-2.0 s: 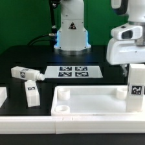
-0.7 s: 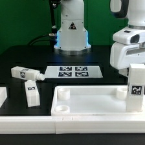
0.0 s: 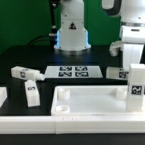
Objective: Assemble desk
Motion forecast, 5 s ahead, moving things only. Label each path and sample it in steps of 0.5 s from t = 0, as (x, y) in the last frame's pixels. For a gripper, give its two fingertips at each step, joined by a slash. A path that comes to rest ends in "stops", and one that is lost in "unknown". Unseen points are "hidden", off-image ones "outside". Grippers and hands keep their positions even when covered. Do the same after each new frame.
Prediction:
white desk leg with tags: (121, 74) (116, 75) (114, 76) stops
gripper: (130, 78)/(130, 75) (126, 78)/(124, 75) (122, 79)/(118, 76) (122, 79)/(114, 76) (123, 75)/(111, 67) (120, 73)/(114, 65) (108, 72)/(116, 67) (101, 70)/(119, 68) (96, 70)/(117, 73) (96, 71)/(115, 75) (96, 67)/(114, 70)

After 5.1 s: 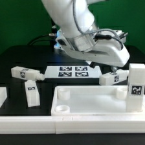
white desk leg with tags: (114, 77) (114, 77) (114, 77) (114, 77) (110, 65) (102, 60) (96, 58) (87, 57) (82, 63) (80, 68) (68, 71)
gripper: (95, 67)/(112, 70) (101, 72)/(115, 77) (99, 75)/(110, 81) (101, 77)/(109, 82) (99, 69)/(105, 71) (88, 57)/(94, 57) (81, 41)/(89, 40) (74, 44)/(84, 42) (79, 42)/(91, 40) (74, 47)/(87, 46) (63, 48)/(77, 48)

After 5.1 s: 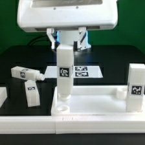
white desk leg with tags: (65, 72) (60, 79) (64, 82) (63, 84) (62, 85) (62, 85) (62, 85) (61, 85) (62, 85) (63, 85) (63, 85)
gripper: (60, 50)/(74, 50) (54, 59)/(68, 59) (58, 61)/(72, 61) (57, 65)/(71, 65) (50, 65)/(79, 66) (49, 68)/(80, 67) (51, 72)/(74, 71) (56, 72)/(66, 73) (64, 71)/(67, 74) (55, 71)/(76, 73) (45, 73)/(75, 70)

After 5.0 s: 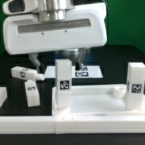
white desk leg with tags: (63, 85) (62, 85) (62, 85) (62, 86) (62, 86) (62, 86) (62, 86) (62, 87) (63, 87) (64, 87) (62, 87)
gripper: (45, 73)/(75, 70) (53, 72)/(68, 72) (59, 71)/(64, 74) (57, 71)/(63, 74) (49, 71)/(75, 72) (49, 72)/(76, 70) (56, 72)/(68, 72) (59, 71)/(62, 74) (53, 71)/(74, 74) (47, 72)/(77, 71) (53, 72)/(68, 71)

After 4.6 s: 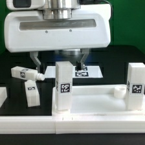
gripper: (45, 72)/(76, 70) (54, 72)/(67, 71) (55, 71)/(63, 73) (56, 70)/(60, 73) (61, 70)/(59, 74) (60, 70)/(76, 75) (49, 70)/(79, 72) (58, 70)/(70, 72) (62, 70)/(65, 73) (58, 69)/(65, 73) (52, 69)/(75, 73)

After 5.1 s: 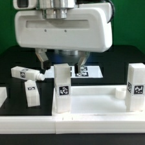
gripper: (50, 69)/(76, 73) (53, 75)/(79, 77) (59, 75)/(70, 77) (66, 75)/(69, 79) (71, 76)/(67, 80) (65, 74)/(69, 81) (58, 75)/(75, 80) (59, 76)/(73, 79) (66, 75)/(70, 79) (71, 74)/(66, 78) (78, 69)/(70, 77)

